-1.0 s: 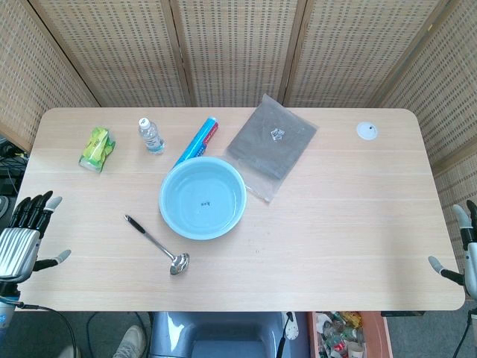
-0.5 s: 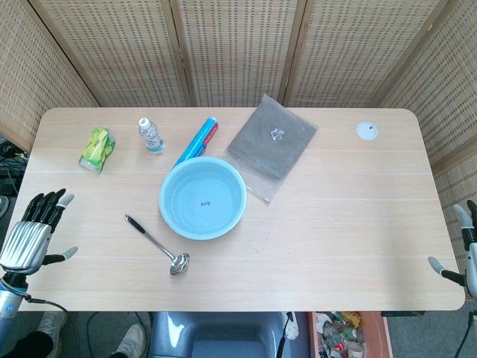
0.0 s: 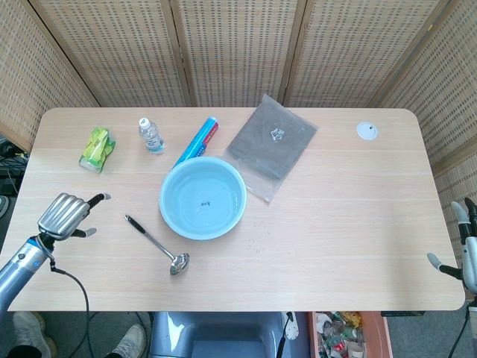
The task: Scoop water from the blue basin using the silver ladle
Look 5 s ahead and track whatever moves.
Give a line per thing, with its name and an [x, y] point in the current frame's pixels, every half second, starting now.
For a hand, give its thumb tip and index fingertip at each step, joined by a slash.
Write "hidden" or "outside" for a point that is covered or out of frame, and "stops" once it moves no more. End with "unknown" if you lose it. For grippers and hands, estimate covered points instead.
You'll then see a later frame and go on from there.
silver ladle with black handle: [160, 246] [160, 246] [160, 246] [160, 246] [160, 247] [160, 249] [160, 245] [168, 239] [182, 219] [188, 194] [189, 191]
left robot hand: [96, 230]/[110, 197] [117, 235]/[130, 216] [128, 230]/[138, 219] [134, 232]/[143, 224] [137, 233]/[144, 226] [139, 235]/[146, 228] [136, 230]/[142, 223] [142, 226]/[148, 219] [154, 205]/[159, 196] [162, 182]/[167, 173] [168, 179]/[174, 171]

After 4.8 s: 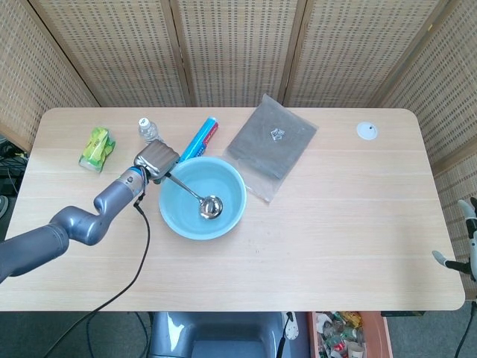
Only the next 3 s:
left robot hand: [165, 178]/[172, 171] [171, 179]/[177, 172] [174, 186]/[181, 179] [168, 186]/[175, 179] [169, 183]/[176, 176] [165, 180]/[171, 172] [154, 174]/[160, 166]

